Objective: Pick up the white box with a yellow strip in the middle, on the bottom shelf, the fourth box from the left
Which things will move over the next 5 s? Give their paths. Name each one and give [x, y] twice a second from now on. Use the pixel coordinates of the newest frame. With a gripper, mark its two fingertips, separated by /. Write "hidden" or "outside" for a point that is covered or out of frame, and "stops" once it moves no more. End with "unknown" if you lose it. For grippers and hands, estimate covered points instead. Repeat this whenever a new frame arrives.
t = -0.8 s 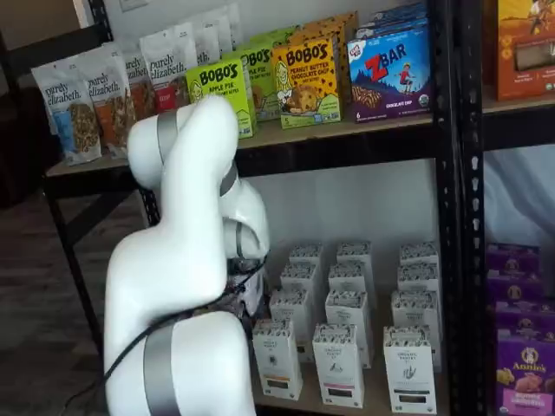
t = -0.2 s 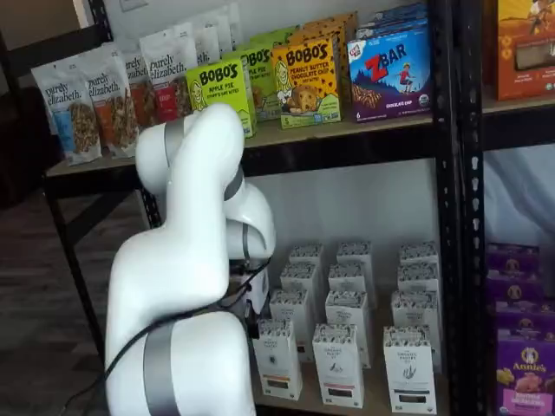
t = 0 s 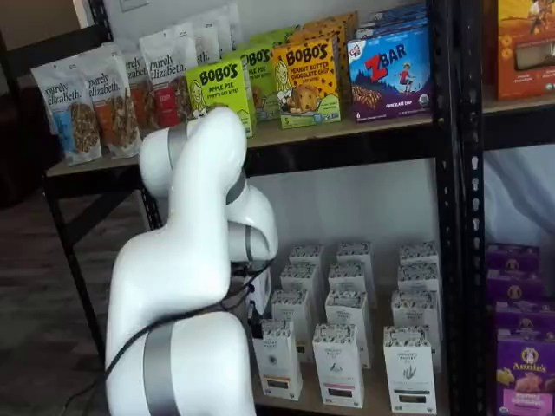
gripper: [258, 329]/[267, 303] [265, 327]/[273, 302] [267, 330]/[275, 306] [269, 335]/[277, 311] [270, 338]/[278, 313] [272, 339]/[279, 315] [271, 341]/[278, 319] [270, 342]/[277, 321] [270, 342]/[276, 322] [270, 341]/[275, 325] [268, 343]/[273, 328]

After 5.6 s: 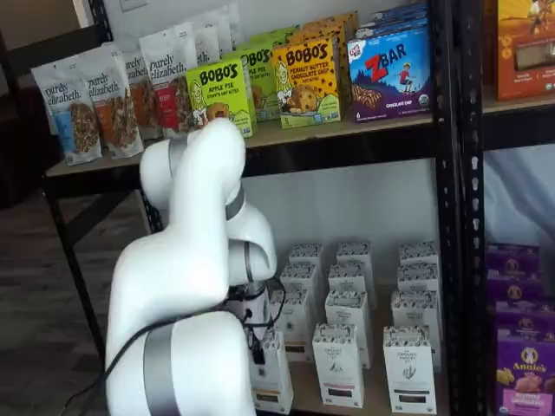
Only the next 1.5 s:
white box with yellow strip: [267, 373] [263, 379] [260, 380] [258, 380]

